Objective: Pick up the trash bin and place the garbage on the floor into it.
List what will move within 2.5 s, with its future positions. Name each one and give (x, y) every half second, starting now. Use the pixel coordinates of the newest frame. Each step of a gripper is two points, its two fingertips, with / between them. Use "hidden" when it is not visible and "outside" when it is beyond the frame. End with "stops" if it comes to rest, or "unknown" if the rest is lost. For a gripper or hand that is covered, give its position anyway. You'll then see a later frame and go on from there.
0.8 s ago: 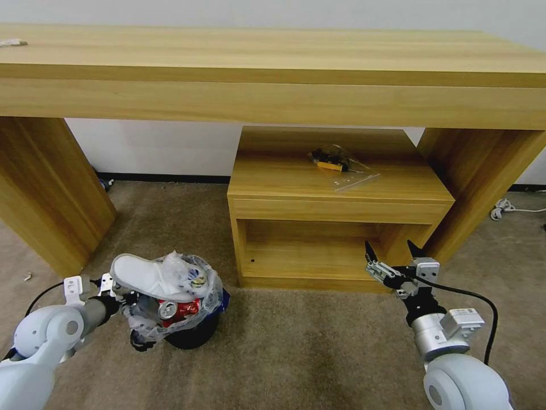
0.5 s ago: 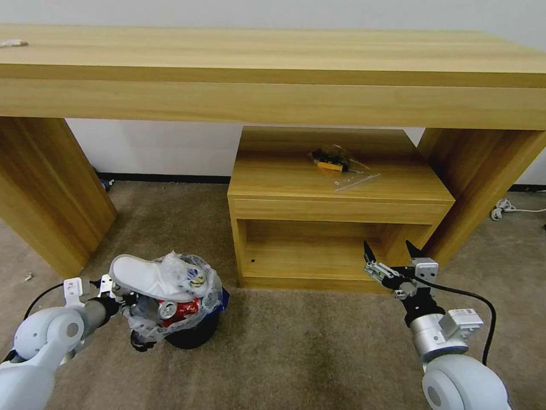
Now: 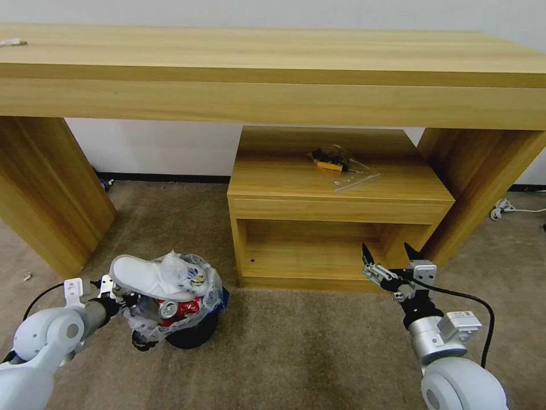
robot's left gripper: (141, 295)/(149, 294) (125, 294)/(150, 290) (114, 293)/(147, 290) (107, 292)/(141, 289) (77, 288)/(115, 284) (41, 268)/(88, 259)
robot's right gripper: (406, 245)/(364, 246) (402, 247)/(360, 248) (397, 244)/(357, 245) (398, 244)/(357, 245) (401, 241)/(361, 242) (418, 249)/(374, 249)

